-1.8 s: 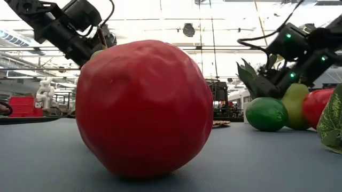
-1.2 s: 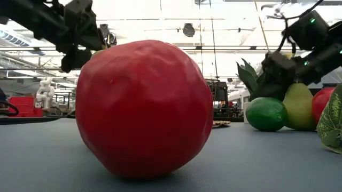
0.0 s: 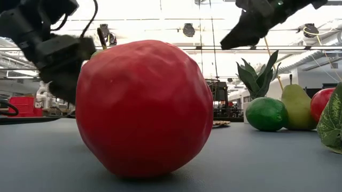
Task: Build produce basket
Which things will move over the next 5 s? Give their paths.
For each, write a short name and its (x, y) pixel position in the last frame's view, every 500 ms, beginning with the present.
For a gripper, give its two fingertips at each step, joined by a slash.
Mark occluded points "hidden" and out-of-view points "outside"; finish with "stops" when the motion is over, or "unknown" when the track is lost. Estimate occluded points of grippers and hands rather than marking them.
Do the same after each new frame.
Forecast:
green avocado: (267, 114) (267, 114) (267, 114) (267, 114) (267, 114) (267, 114) (267, 114) (267, 114) (267, 114) (267, 113) (269, 105)
robot's left gripper: (91, 112)/(94, 103) (43, 126)/(48, 125) (132, 70)/(131, 52) (154, 53)/(149, 43) (176, 45)/(172, 35) (221, 60)/(226, 48) (232, 49)/(245, 25) (261, 84)/(295, 80) (261, 95)/(289, 90) (266, 111)/(293, 108) (273, 122)/(301, 120)
robot's right gripper: (222, 44)/(222, 48) (215, 42)/(216, 47) (229, 46)/(232, 52) (240, 11)/(239, 25) (245, 25)/(243, 35) (240, 26)/(243, 32) (239, 37)/(245, 39) (235, 38)/(239, 42) (232, 22)/(235, 28) (231, 33)/(235, 37) (230, 37)/(234, 41)

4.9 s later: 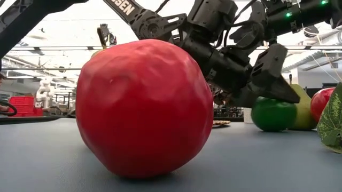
green avocado: (274, 113) (250, 72) (220, 54) hidden hidden hidden hidden hidden hidden hidden hidden
robot's left gripper: (272, 124)/(300, 121) (261, 78)/(283, 71) (223, 48)/(235, 44) (194, 80)/(206, 78) (193, 82)/(206, 81) (191, 64)/(203, 64) (146, 40)/(153, 33) (101, 47)/(106, 40) outside outside outside
robot's right gripper: (230, 38)/(234, 42) (229, 35)/(233, 39) (229, 37)/(233, 41) (225, 46)/(230, 48) (225, 46)/(230, 48) (227, 54)/(232, 55) (223, 40)/(226, 44) (223, 1)/(221, 11) outside outside outside

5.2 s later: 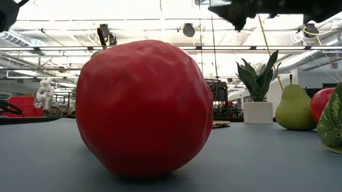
pink dragon fruit: hidden hidden hidden hidden (1, 86) (65, 52) (139, 39) (165, 58) hidden hidden hidden
robot's left gripper: outside outside outside outside outside (70, 70)/(76, 55) (149, 40)/(155, 36) (179, 67)/(186, 61) (185, 69)/(196, 62) (170, 62)/(176, 55) (115, 54)/(119, 49)
robot's right gripper: outside/(209, 11) (199, 17)/(197, 32) (199, 16)/(197, 31) (199, 20)/(197, 35) (199, 21)/(197, 37) (198, 31)/(198, 44) (200, 58)/(206, 65) (207, 50)/(211, 58) (215, 47)/(219, 56) (216, 50)/(221, 56) (211, 36)/(216, 45)

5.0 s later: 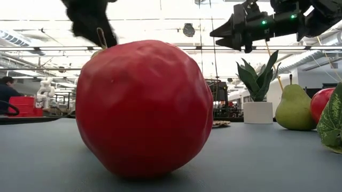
robot's left gripper: (115, 54)/(119, 49) (57, 85)/(56, 78) (12, 88)/(3, 83) outside outside outside (36, 86)/outside (142, 38)/(149, 37) (137, 75)/(149, 76) (133, 90)/(144, 91) (142, 81)/(154, 79)
robot's right gripper: (211, 36)/(216, 45) (208, 27)/(209, 42) (202, 28)/(203, 45) (200, 36)/(202, 54) (199, 32)/(201, 50) (199, 32)/(201, 50) (199, 32)/(201, 51) (198, 36)/(200, 53) (199, 36)/(201, 54) (198, 40)/(200, 56) (199, 42)/(201, 58)

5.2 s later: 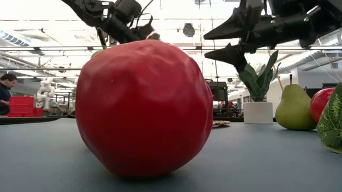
red pomegranate: (144, 109) (144, 109) (144, 109) (144, 109) (144, 109) (144, 109) (144, 109) (146, 108) (177, 101) (208, 98) (222, 104)
green pear with long stem: (111, 104) (111, 104) (111, 104) (111, 104) hidden hidden hidden (111, 107) (115, 112) stops
robot's left gripper: (158, 67)/(169, 62) (154, 47)/(162, 40) (112, 62)/(95, 43) (134, 50)/(112, 30) (156, 31)/(116, 3) (156, 83)/(121, 78) (168, 86)/(150, 80) (140, 57)/(92, 47) (119, 15)/outside (148, 18)/outside (159, 36)/outside
robot's right gripper: (206, 37)/(206, 55) (211, 35)/(211, 51) (211, 5)/(209, 28) (208, 2)/(205, 26) outside/(211, 5) outside/(211, 10) outside/(211, 10) outside/(211, 13) stops

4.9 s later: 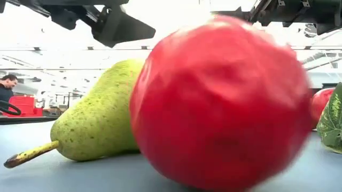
red pomegranate: (221, 104) (223, 106) (230, 107) (232, 107) (232, 107) (232, 107) (232, 107) (232, 107) (233, 107) (225, 87) (209, 55)
green pear with long stem: (115, 112) (115, 112) (122, 107) (144, 80) (153, 57) (155, 83) (161, 94) (162, 94) (162, 94) hidden (162, 94)
robot's left gripper: (156, 30)/outside (187, 46)/(163, 5) (163, 126)/(150, 126) (175, 81)/(171, 78) (161, 57)/(169, 56) (159, 81)/(168, 81) (176, 52)/(181, 49) (206, 22)/outside (246, 57)/(221, 8) (236, 104)/(215, 118) (184, 21)/(183, 6)
robot's right gripper: outside/(211, 14) outside/(211, 12) outside/(212, 10) (217, 8)/(210, 29) (219, 49)/(218, 62) (219, 50)/(218, 63) (214, 36)/(213, 52) (215, 28)/(213, 44) (229, 5)/(221, 31) (223, 10)/(217, 33) (217, 21)/(216, 41)

